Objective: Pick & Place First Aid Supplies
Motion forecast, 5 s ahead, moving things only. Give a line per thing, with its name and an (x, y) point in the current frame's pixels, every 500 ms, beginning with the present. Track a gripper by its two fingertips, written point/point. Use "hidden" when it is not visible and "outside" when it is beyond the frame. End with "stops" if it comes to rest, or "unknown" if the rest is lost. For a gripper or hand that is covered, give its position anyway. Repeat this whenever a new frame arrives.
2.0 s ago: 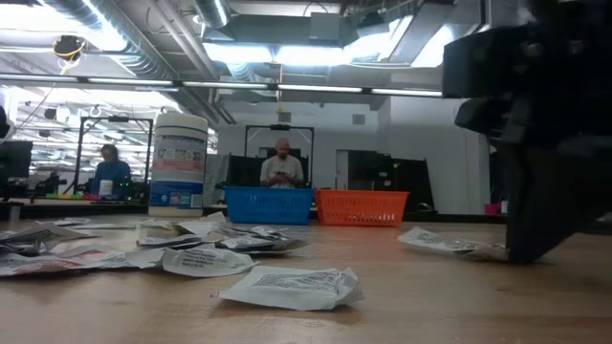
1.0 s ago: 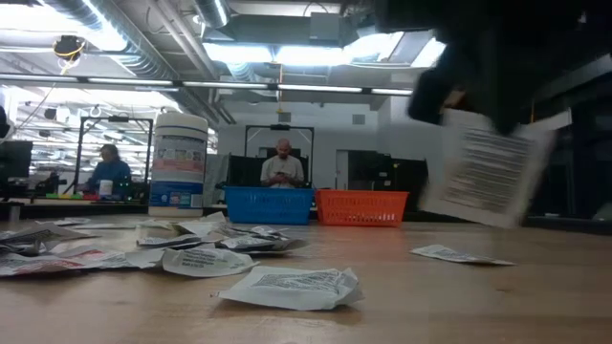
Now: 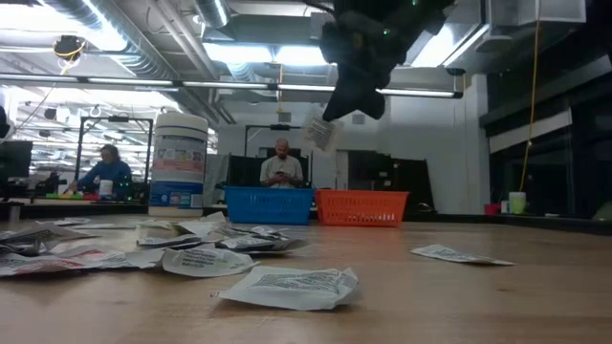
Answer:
white packet with black text: (321, 132) (345, 155) (359, 176) hidden hidden hidden hidden hidden hidden hidden hidden
flat white printed packet: (460, 255) (460, 255) (460, 255) (460, 255) (460, 255) (460, 255) (460, 255) (460, 255) (460, 255) (383, 253) (305, 252)
robot's right gripper: (323, 112)/(323, 112) (348, 142)/(348, 142) (361, 165)/(361, 165) (361, 179)/(361, 179) (360, 154)/(364, 157) (395, 135)/(395, 140) (445, 117)/(434, 123) (485, 116)/(461, 124) (513, 197)/(480, 203) (467, 245)/(441, 245) (305, 225)/(291, 222)

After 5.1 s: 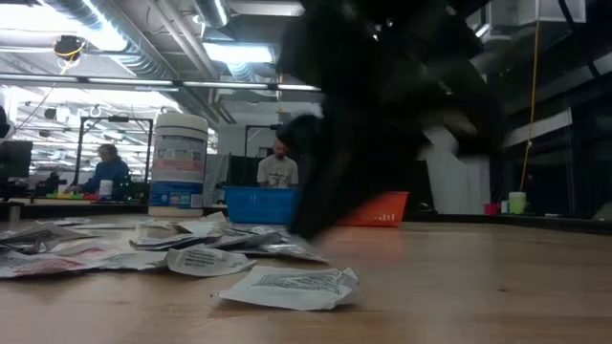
robot's left gripper: outside outside outside outside outside outside outside outside outside outside (182, 37)/(181, 37)
robot's right gripper: (277, 196)/(266, 195) (307, 21)/(298, 41) (410, 17)/(400, 33) (450, 30)/(442, 42) (478, 48)/(469, 59) (485, 73)/(477, 82) (491, 82)/(483, 91) stops

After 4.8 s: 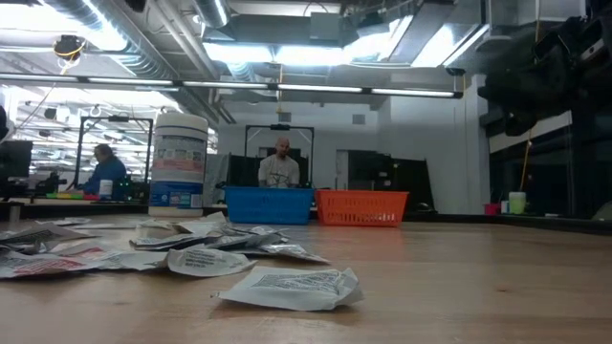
white packet with orange print: (163, 225) (163, 225) (163, 225) (163, 225) (163, 222) (163, 221) (163, 221) (173, 214) (200, 196) (225, 175) (248, 155)
robot's left gripper: outside (180, 89)/(180, 88) (166, 159)/(165, 159) (183, 183)/(174, 187) (176, 209)/(168, 214) (167, 226)/(161, 230) (162, 231)/(162, 231) (180, 210)/(180, 210) (204, 186)/(204, 186) (225, 165)/(225, 165) (250, 144)/(250, 144)

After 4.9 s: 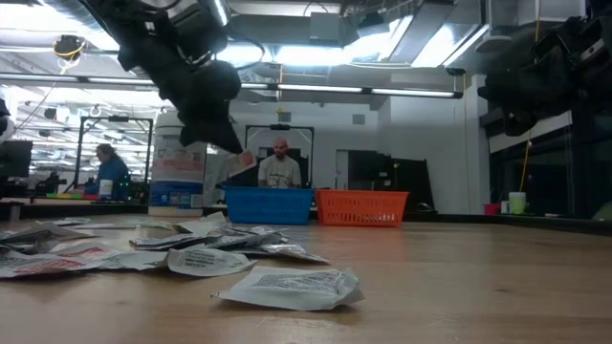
white packet with orange print: (240, 163) (278, 121) (270, 124) (262, 140) (260, 157) (252, 171) hidden hidden hidden hidden hidden
robot's left gripper: (242, 151)/(242, 151) (275, 113)/(275, 113) (268, 116)/(268, 116) (260, 138)/(260, 138) (268, 139)/(268, 139) (253, 167)/(253, 167) (261, 161)/(267, 152) (287, 113)/(290, 104) (216, 115)/(215, 109) (78, 134)/(69, 129) (64, 177)/(55, 175)

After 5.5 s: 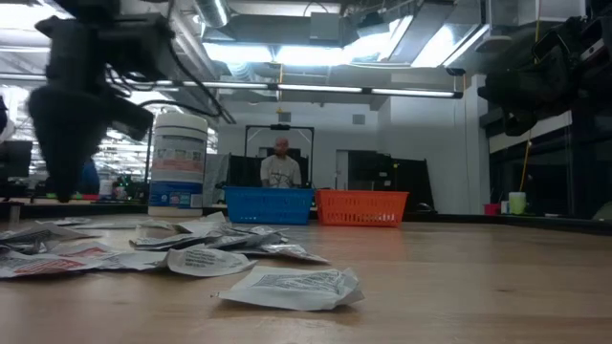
small white sachet: (65, 223) (65, 223) (65, 223) (65, 223) (64, 223) (62, 221) (74, 217) (160, 143) hidden hidden (267, 51)
robot's left gripper: (67, 201)/(66, 200) (104, 189)/(106, 189) (82, 194)/(86, 195) (68, 206)/(68, 210) (69, 222)/(67, 224) (65, 225)/(65, 225) (79, 216)/(79, 216) (170, 145)/(170, 145) outside outside (272, 53)/(272, 53)

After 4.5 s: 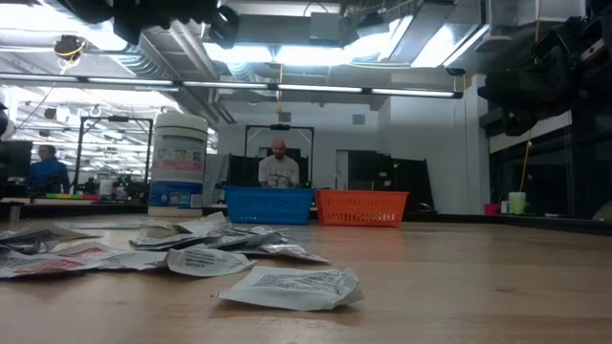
small white sachet: hidden (267, 51) (282, 134) (286, 133) hidden hidden hidden hidden hidden hidden hidden
robot's left gripper: outside (272, 53)/(272, 53) (279, 131)/(279, 131) (284, 137)/(285, 133) (304, 84)/(305, 71) (306, 45)/(303, 32) outside outside (199, 104)/(194, 99) (62, 168)/(58, 165) (54, 191)/(20, 186)

